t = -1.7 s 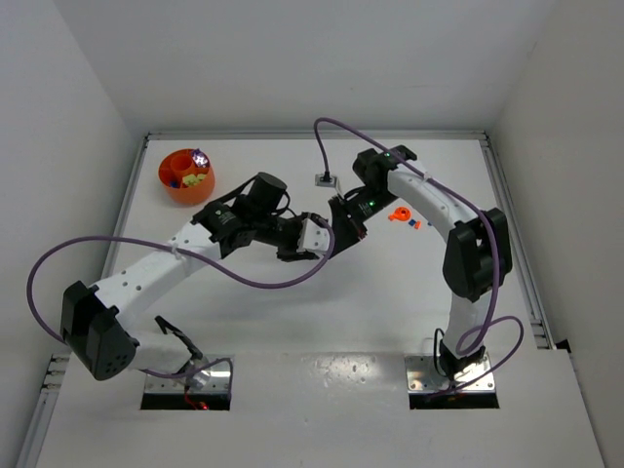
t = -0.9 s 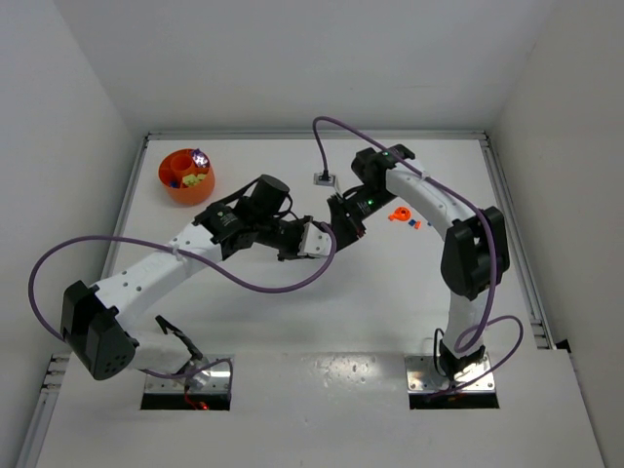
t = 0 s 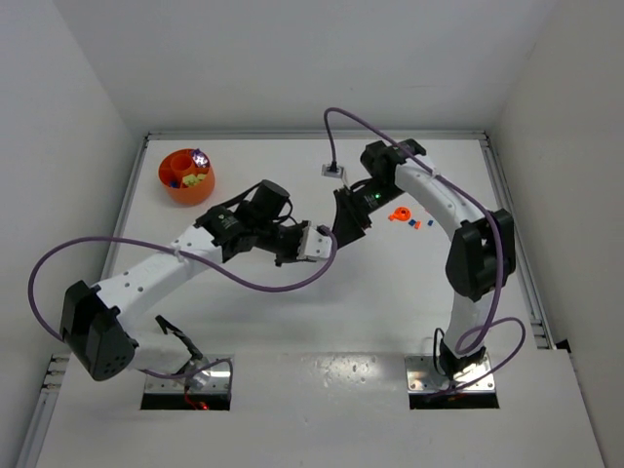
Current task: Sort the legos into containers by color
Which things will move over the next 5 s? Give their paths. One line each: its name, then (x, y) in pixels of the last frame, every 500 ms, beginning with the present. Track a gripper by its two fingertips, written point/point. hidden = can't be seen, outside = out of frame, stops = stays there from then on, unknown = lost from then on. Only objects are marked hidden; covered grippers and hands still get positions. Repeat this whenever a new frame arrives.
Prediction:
blue lego brick: hidden (244, 207) (189, 172) (170, 170) (169, 177) (172, 181) stops
robot's left gripper: (316, 255)/(315, 258) (241, 208)/(242, 210) (186, 173)/(187, 172) (164, 165)/(165, 164) (166, 177)/(167, 176) (167, 178)/(169, 176) (164, 177)/(173, 170) (167, 149)/(193, 146) (195, 137)/(225, 151) (202, 149)/(230, 163) (203, 150)/(231, 163)
robot's right gripper: (331, 248)/(330, 244) (346, 222)/(351, 217) (351, 219)/(359, 213) (351, 217)/(359, 211) (351, 218)/(358, 212) (351, 219)/(358, 213) (350, 221)/(358, 215) (371, 221)/(380, 216) (416, 224)/(424, 221) (411, 224)/(421, 217) (409, 220)/(418, 213)

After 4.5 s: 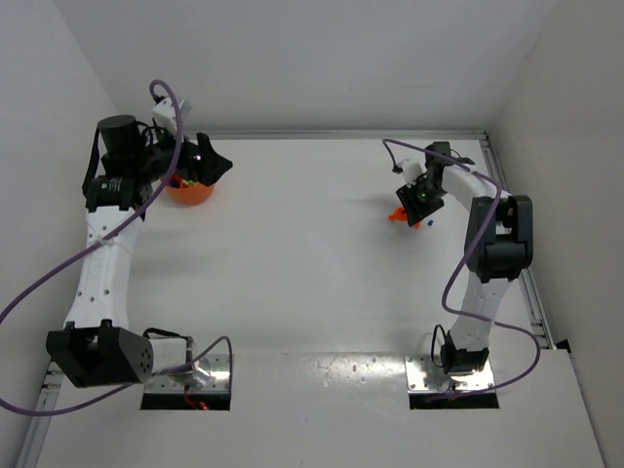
blue lego brick: (411, 222) (411, 222) (411, 222) (411, 223) (382, 203) (357, 210) (349, 213) stops
robot's left gripper: (202, 149)/(230, 163) (203, 150)/(231, 163) (204, 151)/(231, 163) (203, 150)/(231, 162) (226, 179)/(248, 189) (284, 210)/(300, 228) (313, 218)/(324, 234) (341, 207)/(350, 223) (341, 210)/(350, 224) (344, 209)/(349, 217) (345, 211)/(348, 216)
robot's right gripper: (411, 224)/(421, 217) (409, 220)/(418, 213) (408, 226)/(417, 219) (413, 222)/(415, 221) (384, 201)/(385, 200) (355, 213)/(355, 214) (349, 209)/(348, 211) stops

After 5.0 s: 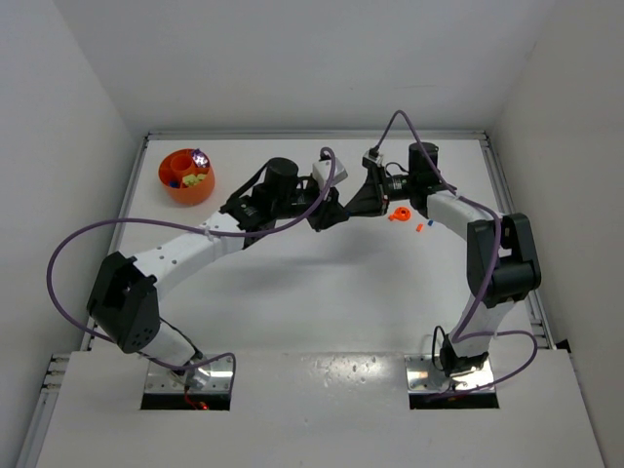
blue lego brick: (347, 214) hidden hidden hidden hidden (169, 176) (170, 180) stops
robot's left gripper: (345, 211)/(348, 216) (341, 215)/(344, 220) (259, 188)/(263, 190) (178, 164)/(183, 165) (168, 178)/(173, 178) (163, 176)/(168, 175) (163, 175)/(169, 174) (164, 174)/(173, 174) (190, 144)/(201, 149) (214, 154)/(228, 161) (217, 154)/(233, 163)
robot's right gripper: (344, 211)/(344, 213) (348, 206)/(347, 214) (383, 177)/(391, 180) (392, 200)/(403, 201) (392, 201)/(403, 203) (391, 202)/(404, 204) (391, 203)/(404, 204) (392, 203)/(405, 204) (423, 223)/(434, 221) (429, 224)/(440, 220) (432, 223)/(441, 216)

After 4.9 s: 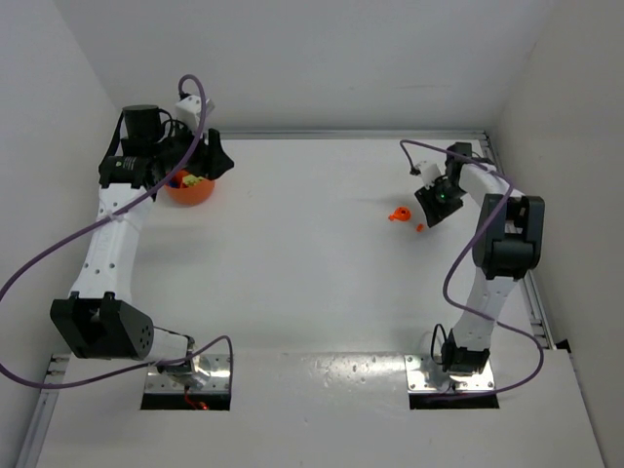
robot's left gripper: (217, 154)/(233, 163) (217, 154)/(234, 163) (218, 156)/(235, 165) (218, 154)/(236, 163) (219, 154)/(236, 163) (219, 155)/(237, 163) (221, 161)/(242, 173) (263, 196)/(276, 217) (315, 217)/(322, 235) (331, 209)/(339, 223) (337, 206)/(346, 221)
robot's right gripper: (431, 225)/(441, 218) (430, 224)/(439, 216) (430, 227)/(438, 219) (430, 227)/(437, 219) (430, 226)/(436, 219) (430, 224)/(432, 222) (418, 232)/(419, 230) (373, 204)/(373, 204) (351, 213)/(351, 215) stops

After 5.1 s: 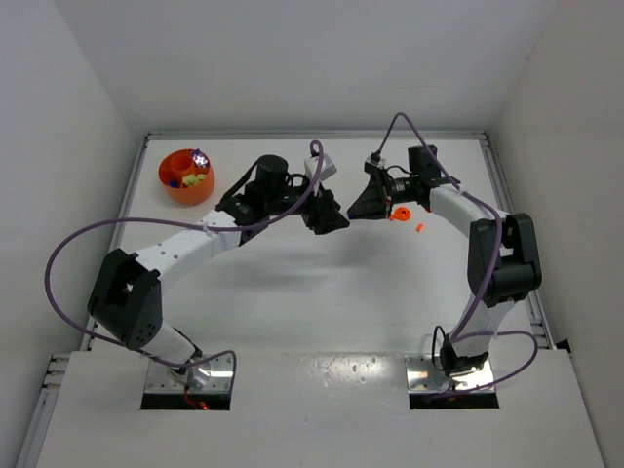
small blue lego brick: (349, 216) (349, 217) (349, 217) hidden hidden hidden hidden hidden hidden (174, 180) (171, 180)
robot's left gripper: (340, 207)/(348, 223) (343, 208)/(350, 222) (347, 214)/(350, 219) (347, 214)/(350, 221) (346, 215)/(350, 222) (347, 218)/(348, 221) (347, 218)/(349, 220) (298, 210)/(300, 212) (185, 179)/(188, 179) (175, 179)/(178, 179) (169, 182)/(172, 181)
robot's right gripper: (348, 214)/(348, 216) (348, 214)/(348, 216) (347, 214)/(347, 217) (347, 216)/(347, 218) (347, 218)/(347, 220) (347, 219)/(347, 221) (346, 214)/(346, 226) (367, 171)/(369, 181) (384, 177)/(398, 177) (386, 184)/(401, 184) (386, 185)/(402, 185)

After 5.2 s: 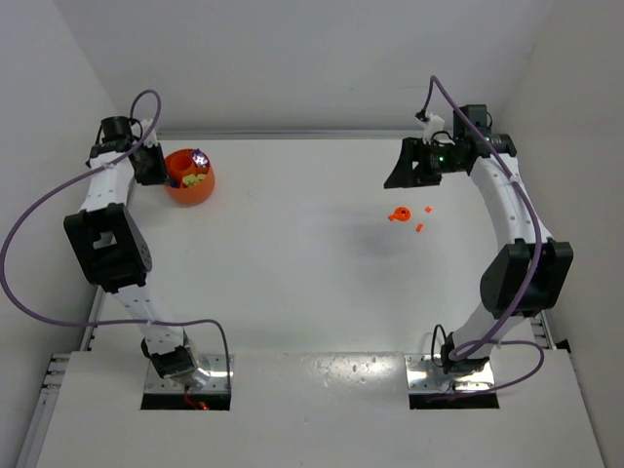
robot's left gripper: (168, 181)/(170, 181) (165, 173)/(168, 172) (163, 173)/(173, 171) (160, 156)/(186, 154) (176, 140)/(197, 141) (175, 141)/(199, 145) (174, 144)/(198, 147) stops
robot's right gripper: (386, 185)/(402, 185) (387, 185)/(402, 185) (387, 186)/(403, 185) (395, 203)/(412, 200) (413, 205)/(421, 202) (410, 206)/(418, 204) (409, 213)/(417, 212) (405, 211)/(415, 211) stops

